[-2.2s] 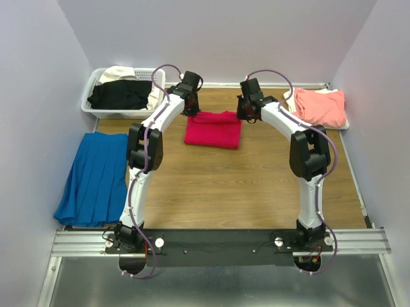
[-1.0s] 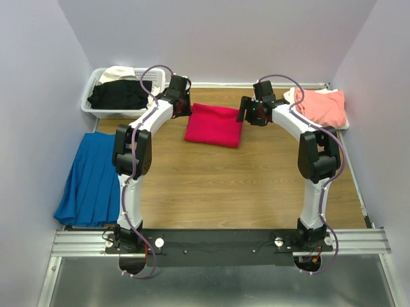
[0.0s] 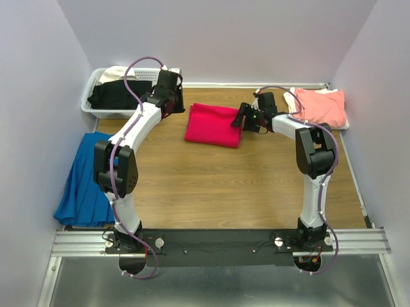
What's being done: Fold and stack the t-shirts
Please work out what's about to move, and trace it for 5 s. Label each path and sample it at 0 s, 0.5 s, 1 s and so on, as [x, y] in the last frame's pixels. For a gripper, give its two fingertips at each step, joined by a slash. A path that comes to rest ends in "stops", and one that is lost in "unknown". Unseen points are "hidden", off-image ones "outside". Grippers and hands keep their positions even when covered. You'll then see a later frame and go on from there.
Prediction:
folded red t-shirt: [215, 126] [213, 126] [234, 120] [270, 111] [287, 101] [306, 95] [314, 96] [313, 100] stops
robot's right gripper: [231, 126]/[242, 129] [231, 128]/[231, 128] [249, 122]/[249, 122] [289, 107]/[289, 107] [301, 90]/[301, 90] [329, 86]/[329, 86] [339, 92]/[339, 92] [337, 95]/[346, 99] [321, 101]/[331, 106] [312, 116]/[321, 122] [317, 122]/[326, 128]

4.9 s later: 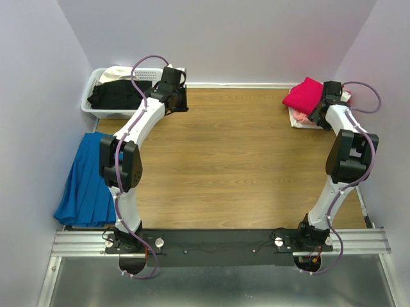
folded red t-shirt: [315, 101] [315, 101] [314, 101] [313, 100] [314, 99] [318, 101] [320, 102] [321, 105] [322, 107] stops
robot's left gripper: [184, 109]/[186, 109] [183, 113]/[186, 113] [183, 114]/[186, 114] [183, 115]/[186, 115] [183, 115]/[186, 115] [183, 115]/[186, 115] [183, 115]/[185, 115] [183, 114]/[186, 114] [184, 114]/[186, 114] [183, 119]/[185, 119] [182, 115]/[185, 115]
robot's right gripper: [314, 122]/[324, 128] [327, 125]/[336, 131] [329, 119]/[338, 124] [326, 115]/[332, 118] [329, 113]/[329, 113] [346, 113]/[346, 113] [349, 117]/[354, 120] [339, 113]/[349, 120] [338, 100]/[348, 108] [322, 119]/[331, 125] [329, 97]/[338, 105]

